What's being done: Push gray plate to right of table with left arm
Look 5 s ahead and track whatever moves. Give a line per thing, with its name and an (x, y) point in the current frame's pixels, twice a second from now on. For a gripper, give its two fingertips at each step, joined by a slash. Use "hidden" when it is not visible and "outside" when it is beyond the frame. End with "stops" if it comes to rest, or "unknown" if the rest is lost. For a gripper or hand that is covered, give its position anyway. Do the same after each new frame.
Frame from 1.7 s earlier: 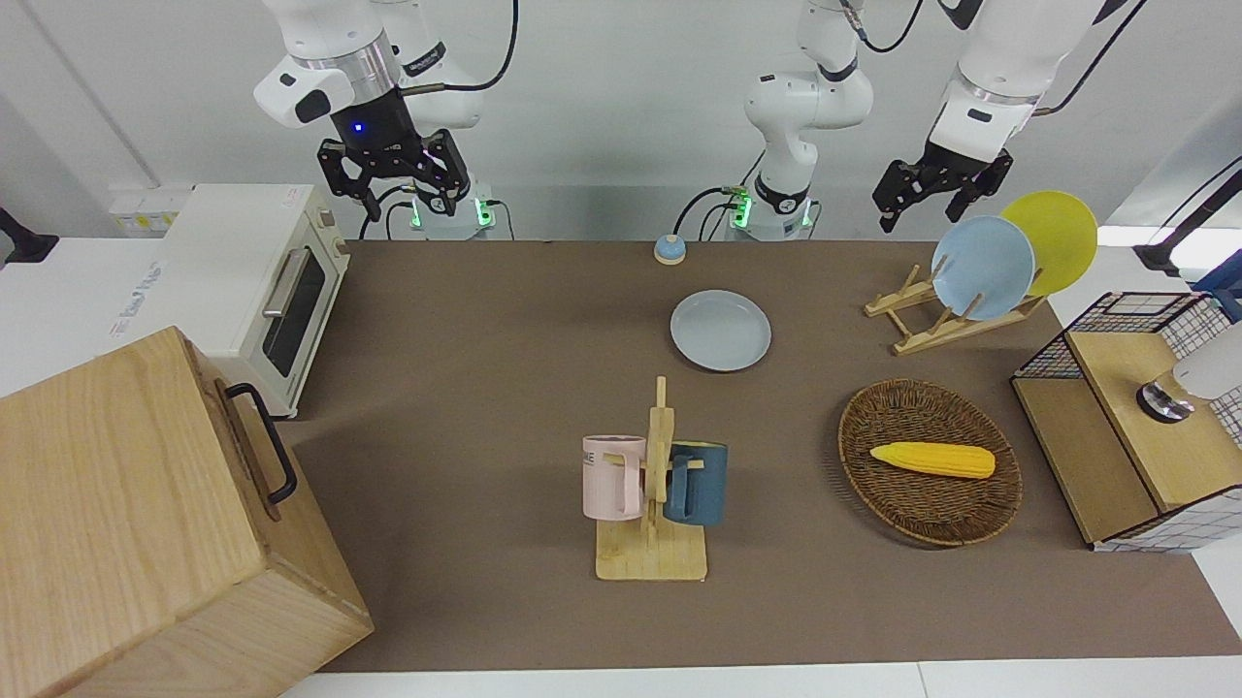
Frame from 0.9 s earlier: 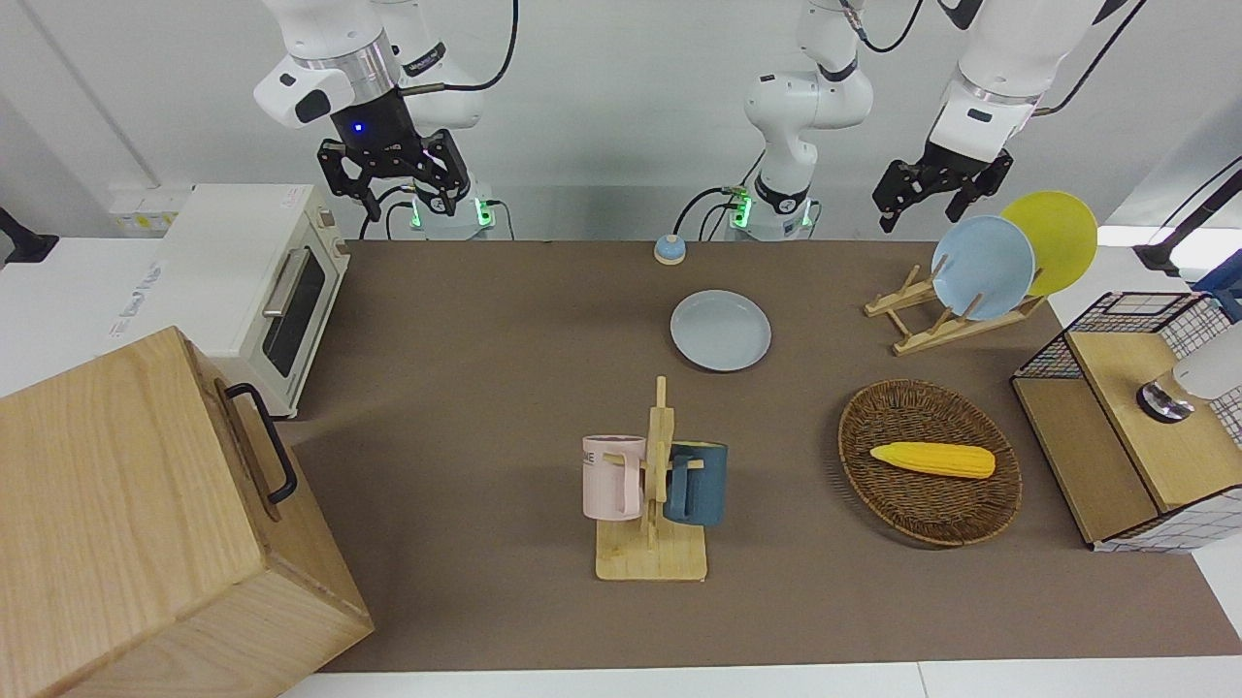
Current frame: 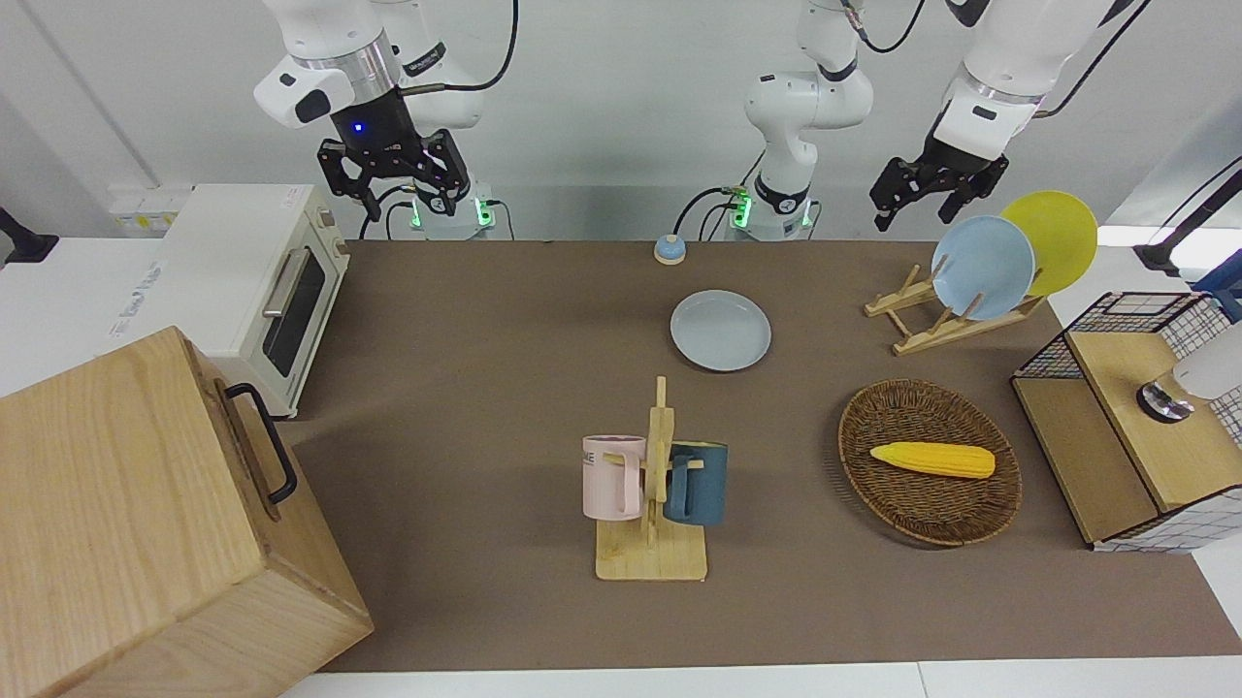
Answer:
right gripper: (881, 229)/(945, 221) (883, 232)/(936, 226) (862, 260)/(912, 254) (836, 290)/(884, 284) (797, 317)/(839, 312) (775, 326)/(816, 320) (752, 329)/(788, 325) (749, 330)/(782, 326) (752, 329)/(777, 326) (756, 327)/(771, 326) (760, 326)/(766, 326)

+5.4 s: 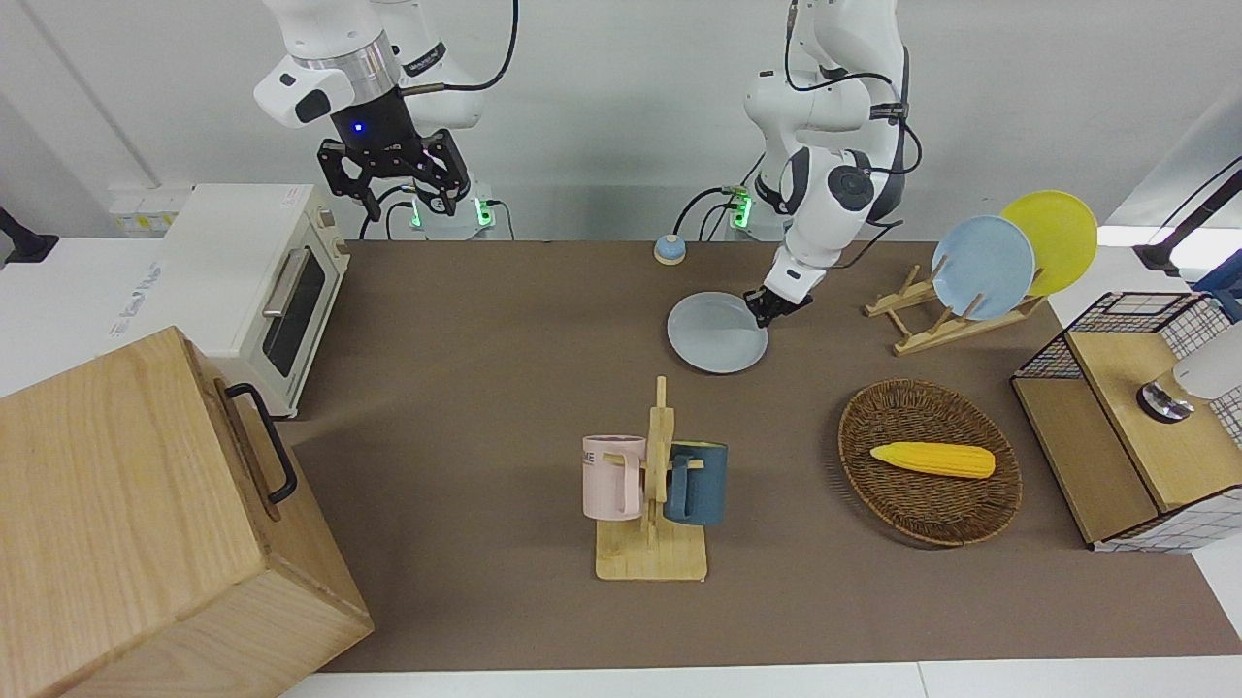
gray plate: (716, 332) (690, 329) (664, 326) (624, 328) (587, 329) (568, 328) (551, 334) stops
right gripper: (759, 326)/(763, 326) (733, 322)/(737, 322) (706, 318)/(712, 318) (667, 319)/(673, 319) (630, 319)/(636, 319) (612, 316)/(618, 316) (594, 322)/(600, 322) (605, 324)/(630, 323) (616, 327)/(661, 324) (686, 331)/(739, 327) (750, 334)/(806, 328)

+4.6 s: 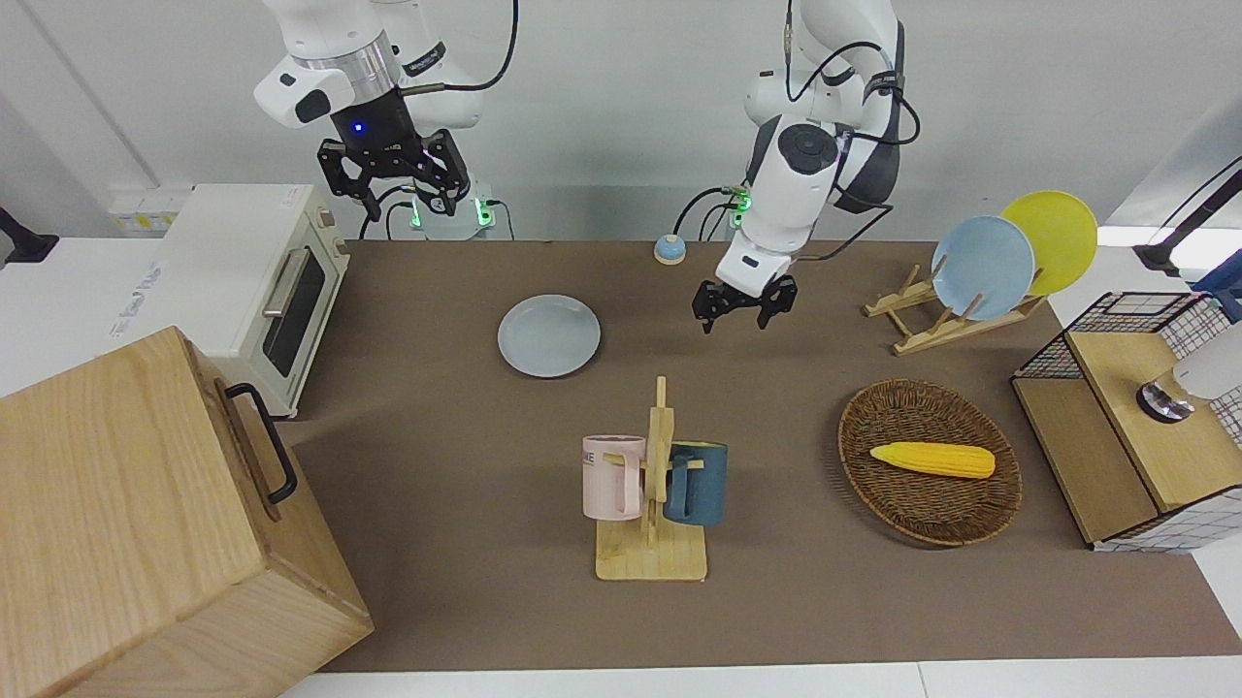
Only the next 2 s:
right gripper: (706, 332)/(761, 328) (761, 335)/(817, 328) (807, 317)/(865, 310) (851, 296)/(912, 291) (873, 264)/(937, 258)

